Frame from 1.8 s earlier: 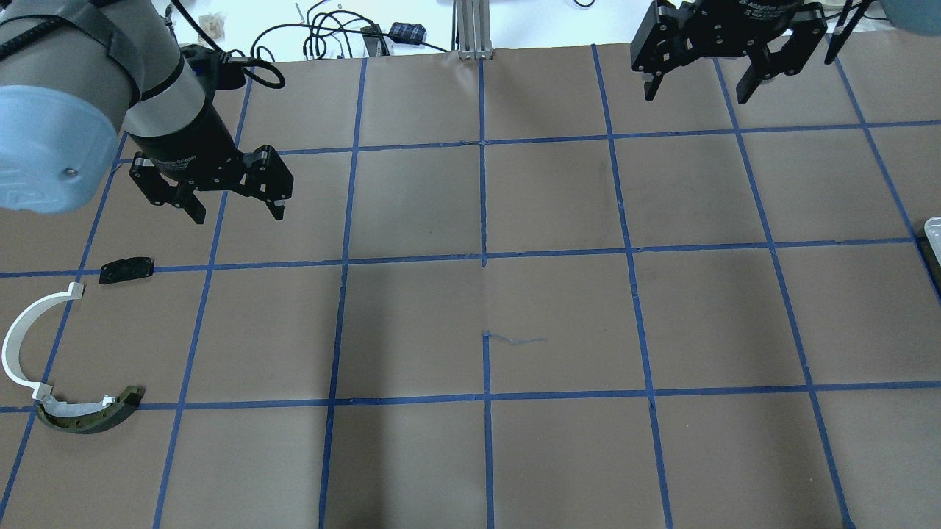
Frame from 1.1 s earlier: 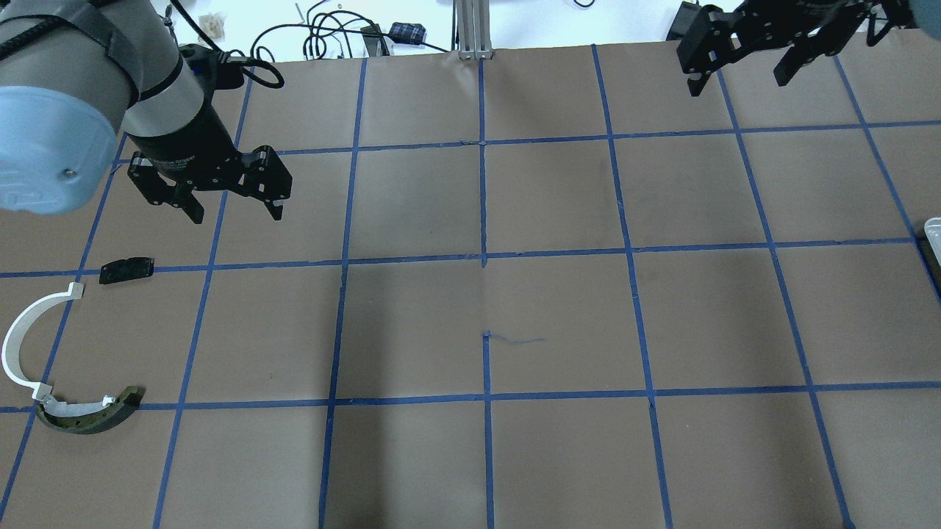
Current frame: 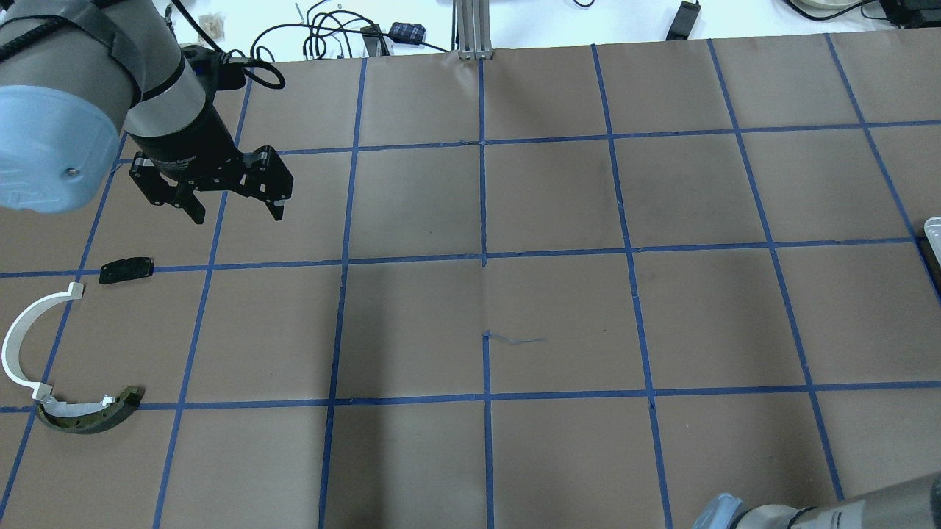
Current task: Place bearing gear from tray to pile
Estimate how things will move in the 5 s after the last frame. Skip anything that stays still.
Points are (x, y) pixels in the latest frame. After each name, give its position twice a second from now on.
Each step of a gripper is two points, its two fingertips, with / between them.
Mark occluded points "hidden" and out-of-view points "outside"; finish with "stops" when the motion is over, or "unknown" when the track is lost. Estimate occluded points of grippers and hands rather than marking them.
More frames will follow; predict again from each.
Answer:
robot's right gripper: outside outside outside outside outside outside outside outside (936, 172)/outside (731, 133)/(744, 129) (516, 192)/(530, 193)

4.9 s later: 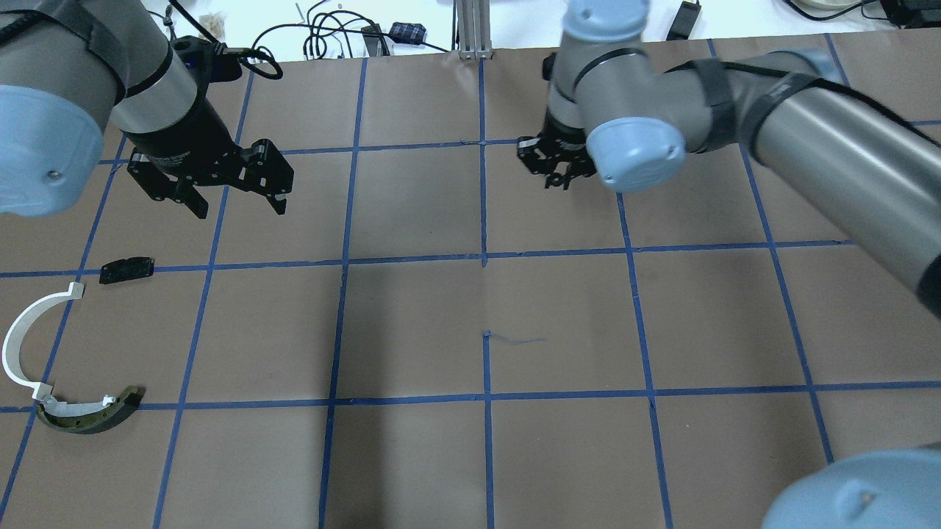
small black bearing gear: (556, 181) (483, 236) (433, 272) (428, 273) (428, 273) (428, 273) (428, 274) (428, 275) (417, 266) (310, 224) (201, 235)
robot's left gripper: (210, 212)/(279, 207) (208, 220)/(277, 215) (213, 219)/(281, 213) (272, 208)/(334, 205) (356, 216)/(410, 219) (388, 243)/(437, 250) (391, 261)/(438, 269) (402, 268)/(428, 273) (407, 266)/(419, 268) (319, 219)/(332, 220) (154, 223)/(168, 224)
robot's right gripper: (539, 179)/(552, 180) (439, 259)/(452, 261) (454, 224)/(496, 229) (649, 165)/(705, 159) (868, 191)/(919, 182) (934, 240)/outside (924, 260)/outside (922, 263)/outside (929, 264)/outside outside (927, 221)/outside

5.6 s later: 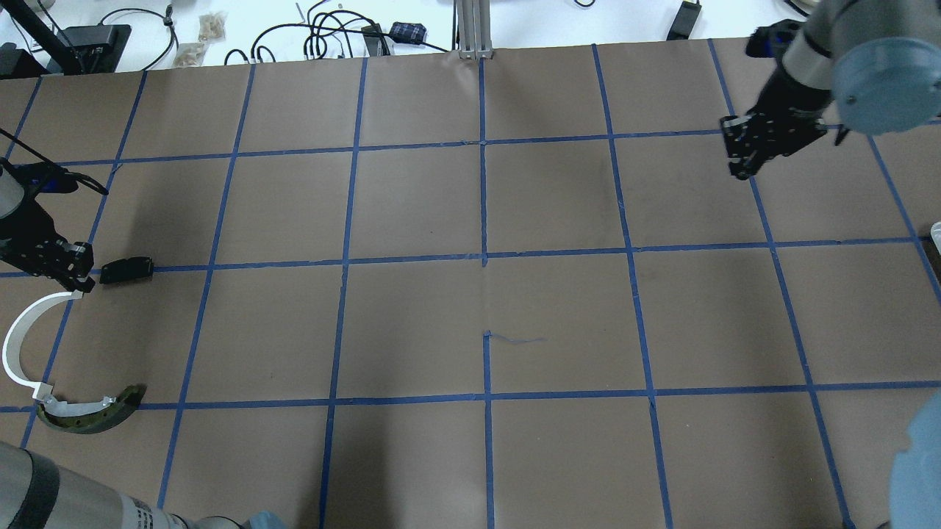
small black bearing gear: (79, 285) (79, 310) (93, 317) (97, 320) (97, 320) (97, 320) hidden hidden hidden hidden (97, 320)
small black bearing gear: (741, 172) (529, 224) (466, 258) (453, 264) (453, 264) (453, 264) (453, 264) (453, 264) (453, 264) (452, 264) (408, 240)
robot's left gripper: (76, 288)/(89, 288) (75, 313)/(87, 313) (81, 318)/(94, 318) (66, 316)/(108, 315) (126, 245)/(175, 247) (282, 209)/(332, 212) (382, 223)/(431, 230) (417, 240)/(464, 247) (422, 248)/(464, 255) (438, 255)/(449, 257) (419, 241)/(431, 243)
robot's right gripper: (707, 164)/(722, 164) (499, 220)/(512, 222) (442, 251)/(456, 252) (484, 209)/(535, 209) (622, 160)/(686, 154) (655, 147)/(732, 137) (645, 160)/(717, 148) (640, 160)/(710, 148) (628, 159)/(697, 150) (623, 165)/(692, 158) (623, 167)/(691, 160)

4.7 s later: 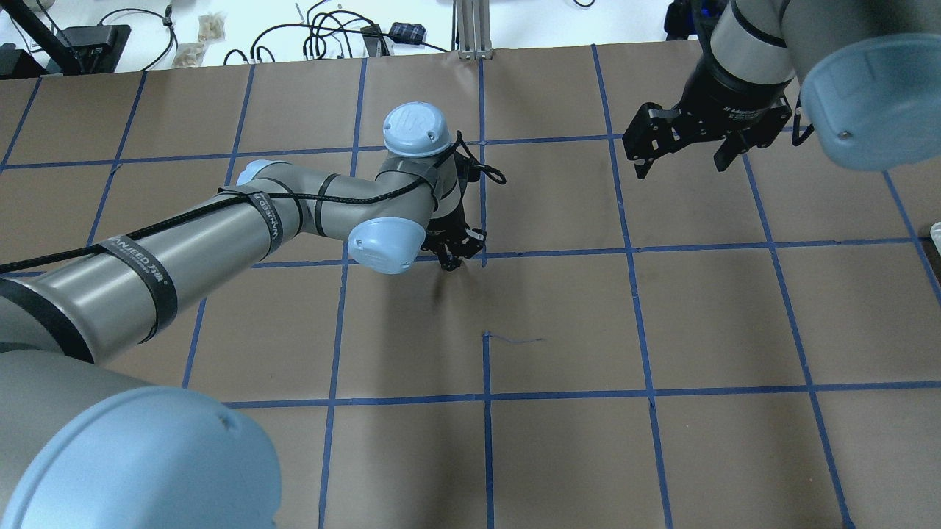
small black bearing gear: (451, 263) (387, 228) (224, 217) (128, 263) (103, 294) (105, 305) (100, 311) (99, 314) (97, 318) (98, 324) (102, 334)
robot's left gripper: (437, 255)/(449, 257) (385, 225)/(397, 226) (213, 216)/(226, 217) (114, 266)/(125, 267) (100, 293)/(112, 293) (102, 305)/(113, 305) (97, 309)/(108, 309) (99, 314)/(112, 314) (82, 314)/(123, 312) (83, 316)/(127, 312) (90, 318)/(126, 314)
robot's right gripper: (623, 166)/(691, 160) (623, 167)/(691, 160) (624, 166)/(693, 160) (625, 166)/(693, 160) (628, 170)/(697, 164) (634, 178)/(706, 175) stops

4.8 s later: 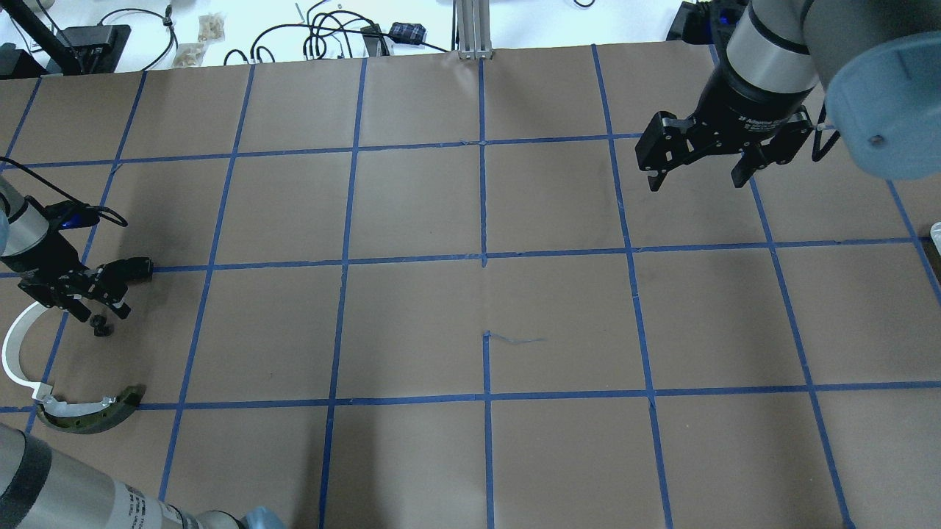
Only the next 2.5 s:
robot's left gripper: (88, 317)/(126, 314) (87, 316)/(124, 312) (93, 264)/(142, 263) (138, 185)/(197, 185) (203, 167)/(269, 163) (212, 196)/(280, 195)

